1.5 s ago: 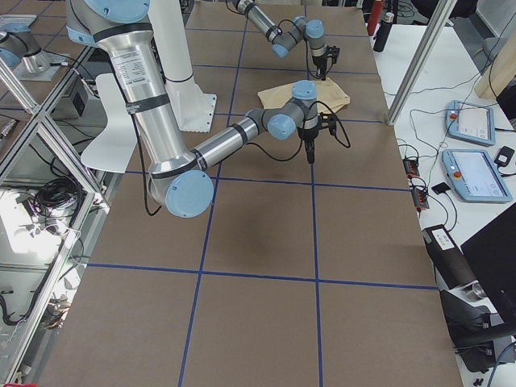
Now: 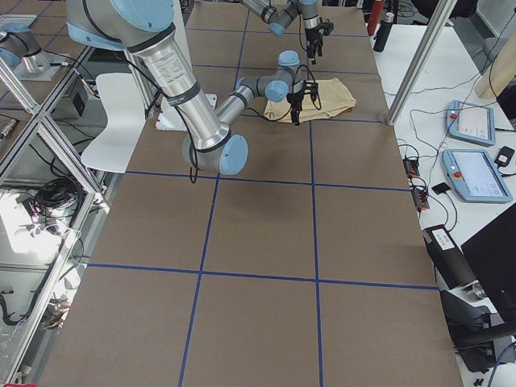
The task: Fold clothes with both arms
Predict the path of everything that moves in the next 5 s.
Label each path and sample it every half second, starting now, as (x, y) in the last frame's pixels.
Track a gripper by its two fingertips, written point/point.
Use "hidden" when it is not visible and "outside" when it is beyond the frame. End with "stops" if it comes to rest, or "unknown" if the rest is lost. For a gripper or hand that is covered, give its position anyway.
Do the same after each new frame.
pale yellow garment: (310, 101) (310, 101) (310, 101) (310, 101) (309, 101) (309, 101) (307, 103) (300, 108) (294, 113) stops
robot's right gripper: (300, 112)/(297, 125) (296, 114)/(295, 123) (298, 116)/(297, 122) (296, 117)/(295, 122) (296, 119)/(295, 122) (295, 121)/(295, 121) (286, 123)/(286, 123) (268, 126)/(268, 126) (270, 120)/(269, 128) (276, 113)/(276, 123) (276, 121)/(277, 125)

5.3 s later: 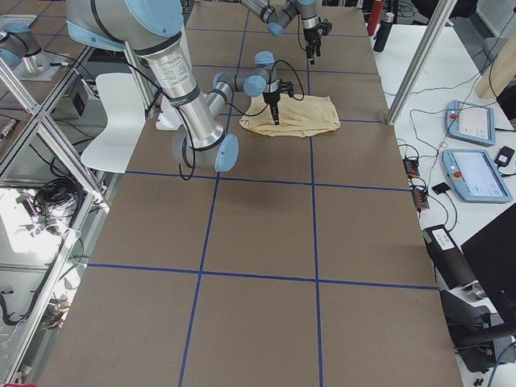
robot's left gripper: (319, 57)/(313, 64) (318, 57)/(313, 65) (318, 57)/(312, 65) (318, 58)/(312, 65) (317, 58)/(312, 66) (317, 59)/(311, 66) (304, 66)/(300, 72) (270, 84)/(268, 90) (261, 90)/(259, 96) (260, 93)/(258, 98) (258, 94)/(257, 99)
robot's right gripper: (276, 121)/(277, 125) (277, 120)/(278, 124) (278, 120)/(278, 123) (277, 122)/(277, 122) (275, 130)/(275, 130) (276, 132)/(276, 137) (278, 124)/(279, 137) (272, 123)/(272, 138) stops

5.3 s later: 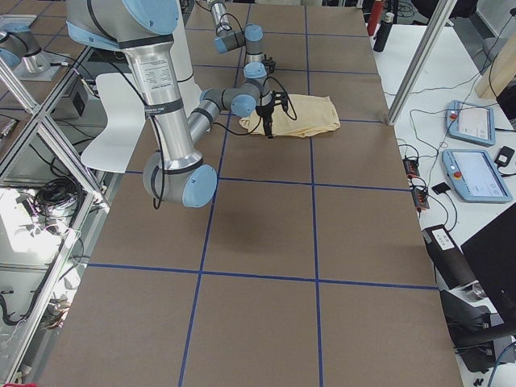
robot's left gripper: (258, 95)/(256, 100) (257, 98)/(257, 98) (256, 98)/(256, 98) (257, 97)/(257, 97) (257, 97)/(257, 97) (257, 97)/(257, 97) (257, 97)/(257, 97) (257, 96)/(257, 97) (257, 96)/(257, 96) (257, 96)/(257, 96) (250, 88)/(250, 88)
robot's right gripper: (271, 123)/(271, 138) (270, 123)/(271, 138) (266, 117)/(261, 132) (261, 115)/(252, 127) (258, 121)/(247, 130) (255, 122)/(245, 131) (254, 122)/(245, 130) (252, 122)/(244, 128) (249, 124)/(247, 126) (250, 123)/(249, 123) (246, 114)/(245, 115)

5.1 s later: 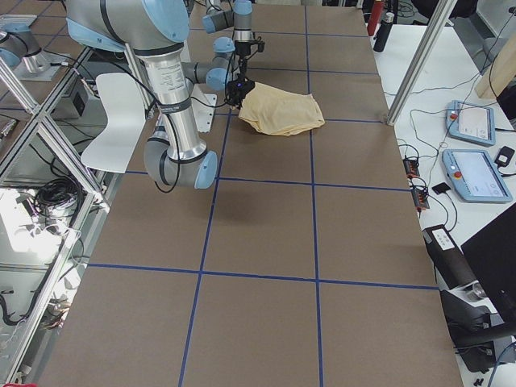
pale yellow garment: (281, 110) (273, 110) (266, 109) (265, 109) (269, 109) (272, 109) (275, 108) (278, 107) stops
robot's left gripper: (243, 83)/(243, 84) (226, 71)/(226, 71) (239, 78)/(239, 78) (253, 76)/(253, 76) (268, 79)/(268, 79) (278, 81)/(278, 82) (287, 83)/(287, 83) (292, 80)/(292, 80) (299, 80)/(299, 81) (304, 71)/(303, 79) (299, 58)/(295, 65)
robot's right gripper: (240, 109)/(240, 109) (225, 98)/(224, 99) (245, 105)/(244, 106) (267, 102)/(266, 102) (277, 102)/(277, 103) (284, 108)/(283, 109) (285, 107)/(284, 108) (287, 106)/(287, 107) (291, 108)/(288, 111) (301, 103)/(292, 115) (306, 112)/(299, 125)

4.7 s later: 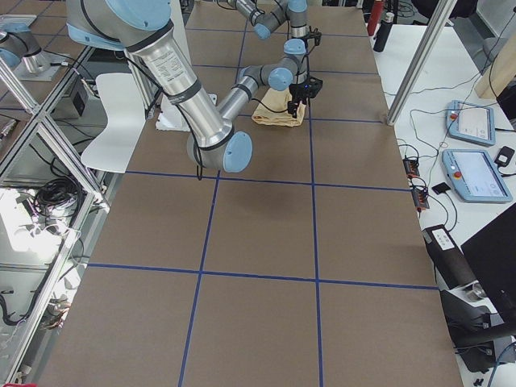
robot's left gripper: (303, 67)/(301, 75) (295, 46)/(290, 54) (300, 14)/(293, 24) outside outside outside outside stops
robot's right gripper: (303, 105)/(295, 118) (309, 120)/(305, 134) (314, 155)/(315, 172) (298, 203)/(302, 225) (277, 227)/(281, 253) (276, 226)/(278, 252) (274, 226)/(276, 252) (273, 227)/(275, 252) (273, 226)/(275, 252) (269, 230)/(270, 256) (268, 230)/(268, 256)

